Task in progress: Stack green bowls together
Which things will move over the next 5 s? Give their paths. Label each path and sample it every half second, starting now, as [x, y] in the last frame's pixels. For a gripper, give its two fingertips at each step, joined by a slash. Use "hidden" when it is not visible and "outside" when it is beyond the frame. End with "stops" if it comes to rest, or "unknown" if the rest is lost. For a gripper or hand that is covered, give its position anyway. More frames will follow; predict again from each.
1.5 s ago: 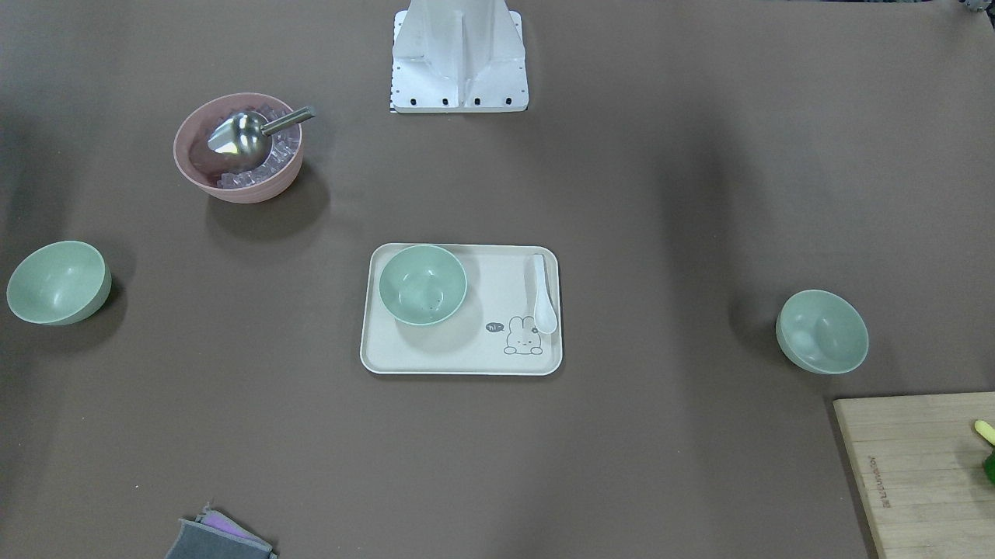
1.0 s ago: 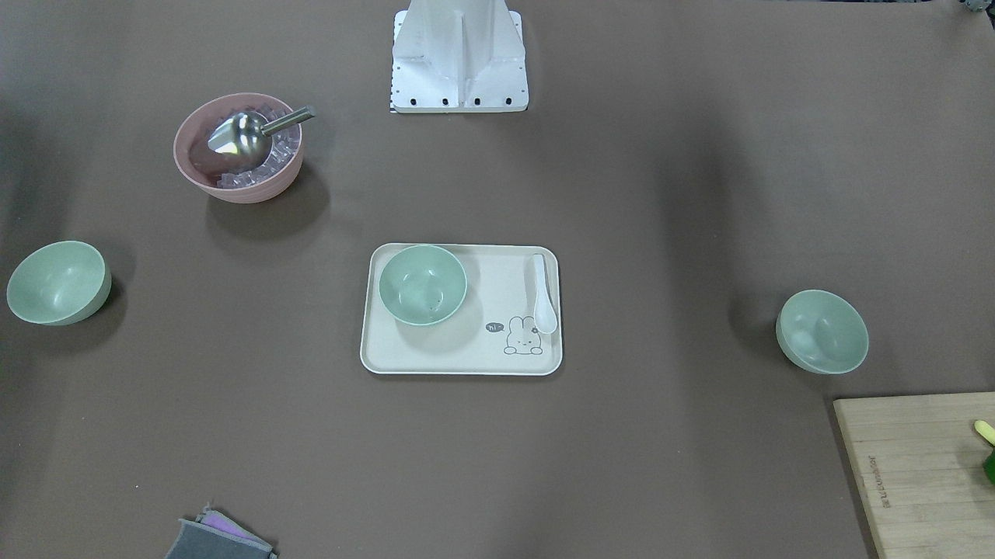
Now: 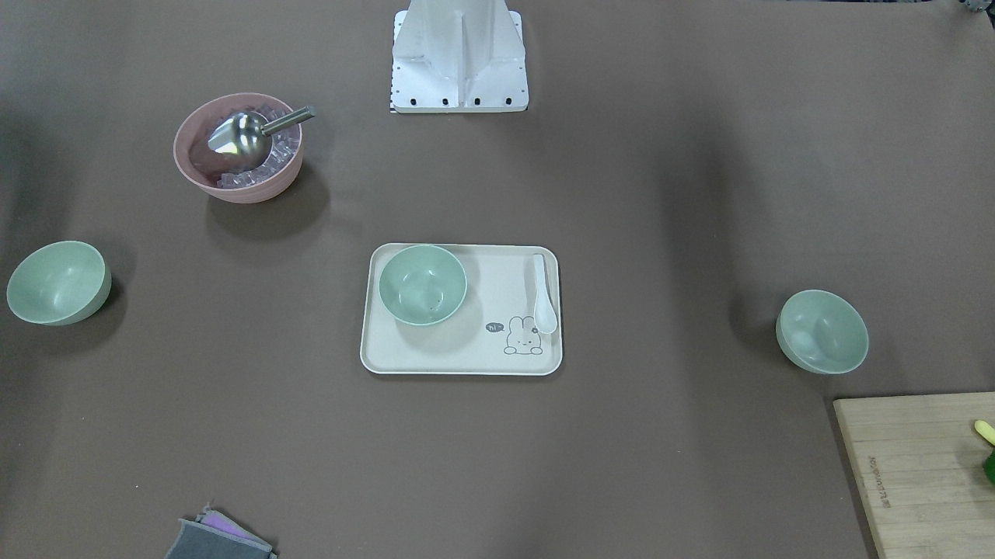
robot's left gripper: outside outside outside outside outside outside/[975, 296] [959, 329]/[902, 314] [912, 331]/[861, 319] [894, 331]/[844, 320] [878, 334]/[849, 327] [874, 333]/[848, 327]

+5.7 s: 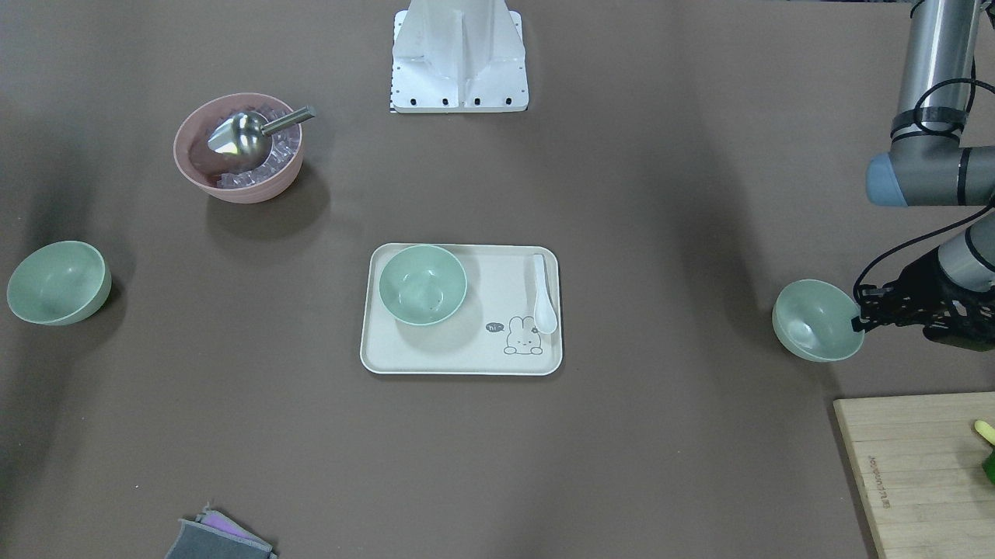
green bowl: [818, 320] [828, 317] [819, 318] [785, 320] [714, 313] [642, 306] [587, 300] [548, 294] [510, 287] [475, 285] [441, 283]
robot's left gripper: [858, 326]/[855, 326] [868, 320]/[866, 320] [861, 320]/[859, 319] [841, 323]/[839, 323] [776, 320]/[774, 320] [670, 304]/[668, 304] [647, 300]/[644, 300] [612, 295]/[610, 295] [555, 284]/[553, 284] [512, 275]/[509, 275] [485, 284]/[483, 284]
robot's right gripper: outside outside outside [22, 255]/outside [40, 266]/outside [43, 270]/outside [30, 275]/[20, 277] [37, 276]/[34, 276] [42, 266]/[40, 267] stops

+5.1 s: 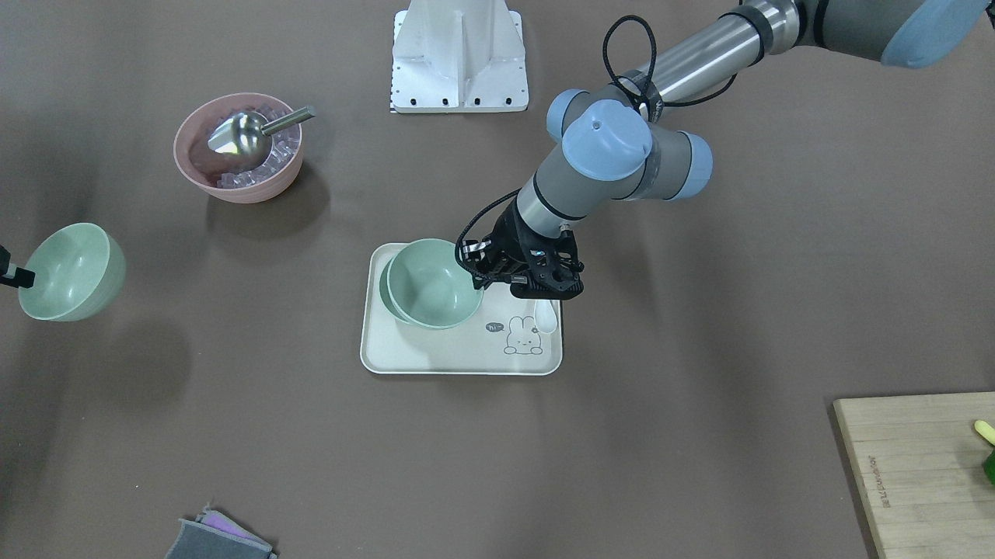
green bowl: [434, 283] [423, 274] [417, 270] [419, 275] stops
green bowl: [72, 272] [72, 274] [74, 275] [81, 277] [88, 278] [204, 268] [338, 256] [369, 255] [391, 256] [405, 257] [409, 260]
robot's left gripper: [481, 282]/[479, 282] [464, 267]/[462, 267] [464, 266]/[462, 266] [476, 279]/[459, 279] [504, 280]/[452, 280] [589, 288]/[538, 290] [697, 281]/[648, 276] [717, 282]/[668, 276] stops
robot's right gripper: [39, 268]/[38, 269] [40, 270]/[38, 270] [40, 270]/[38, 270] [40, 270]/[38, 271] [50, 273]/[48, 273] [151, 269]/[149, 270] [298, 254]/[296, 254] [351, 249]/[349, 250] [363, 256]/[361, 257] [368, 256]/[366, 257] [374, 258]/[372, 259]

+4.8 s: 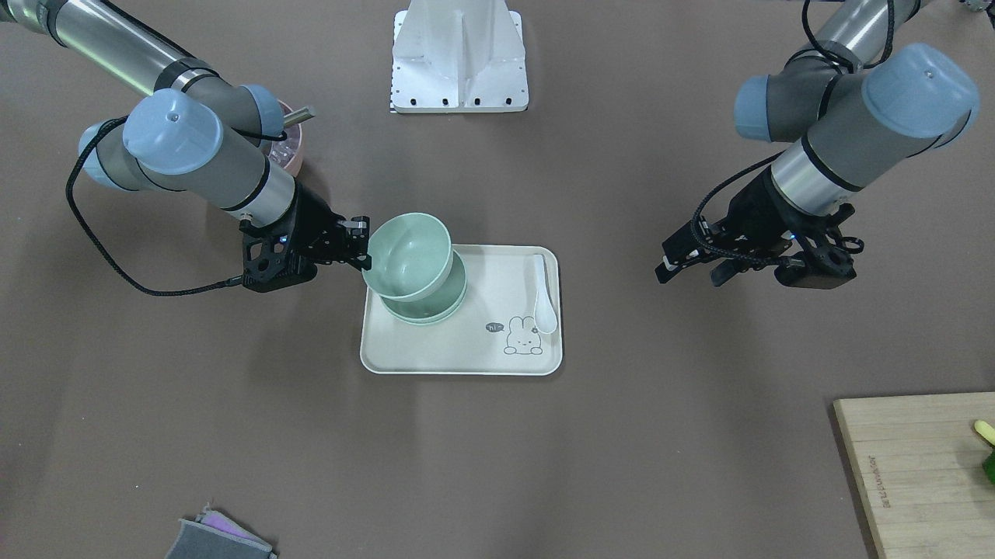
green bowl: [407, 258] [413, 263] [418, 269] stops
robot's left gripper: [711, 280]/[661, 277] [710, 281]/[660, 277] [710, 281]/[660, 278] [710, 281]/[659, 277] [721, 278]/[670, 272] [845, 280]/[789, 270] outside/[977, 288] outside outside outside outside
robot's right gripper: [372, 258]/[369, 258] [377, 260]/[375, 261] [380, 261]/[370, 264] [391, 254]/[343, 267] [340, 240]/[286, 248] [217, 261]/[155, 265] [44, 262]/outside outside outside outside outside

